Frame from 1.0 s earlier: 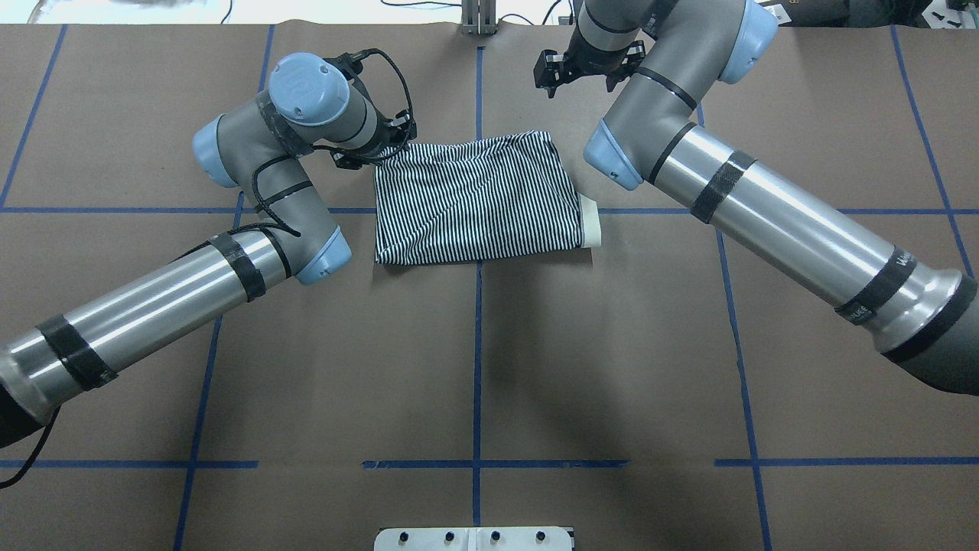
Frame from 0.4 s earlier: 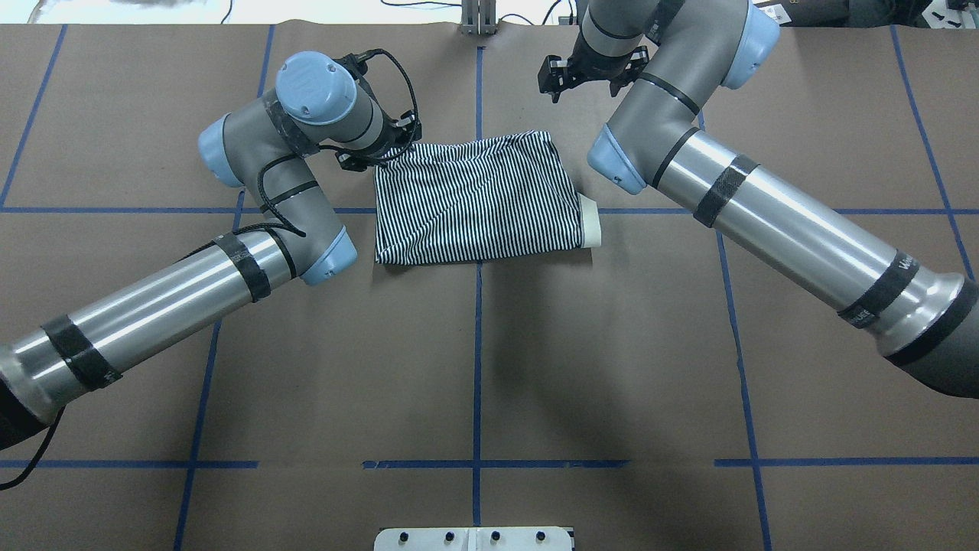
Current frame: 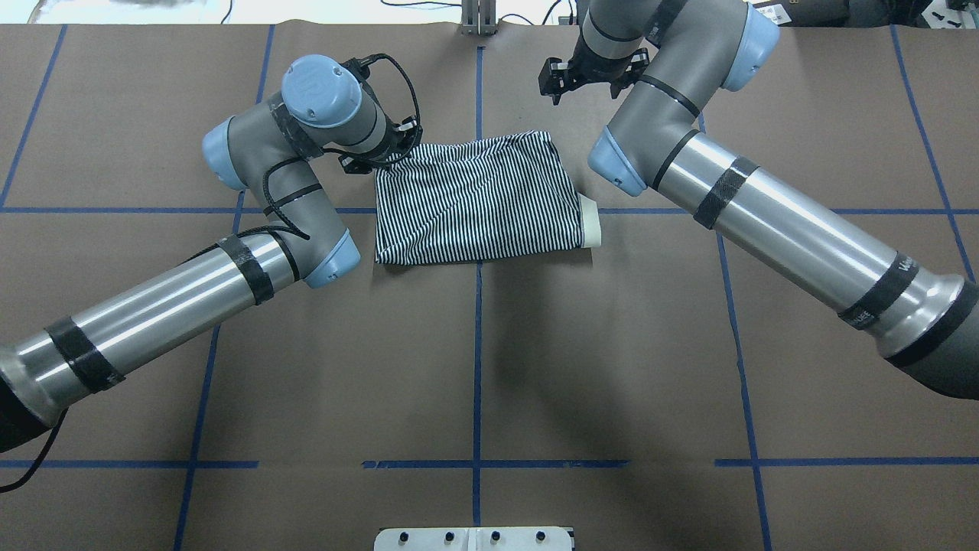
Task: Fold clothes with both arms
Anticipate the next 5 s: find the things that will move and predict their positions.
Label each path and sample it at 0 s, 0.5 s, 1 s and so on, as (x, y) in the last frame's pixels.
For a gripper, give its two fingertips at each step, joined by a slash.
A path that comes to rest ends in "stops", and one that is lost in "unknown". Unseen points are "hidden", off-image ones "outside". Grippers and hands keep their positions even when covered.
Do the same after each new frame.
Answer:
robot's left gripper: (386, 166)/(409, 153) (400, 158)/(401, 158) (385, 135)/(385, 135) (374, 124)/(375, 123) (360, 126)/(387, 113) (267, 119)/(321, 105) (123, 100)/(186, 104) outside/(23, 105) outside outside outside
robot's right gripper: (556, 100)/(609, 94) (558, 101)/(611, 96) (560, 103)/(613, 97) (562, 105)/(615, 99) (567, 99)/(620, 93) (658, 79)/(712, 81) (849, 89)/(898, 86) outside outside outside outside

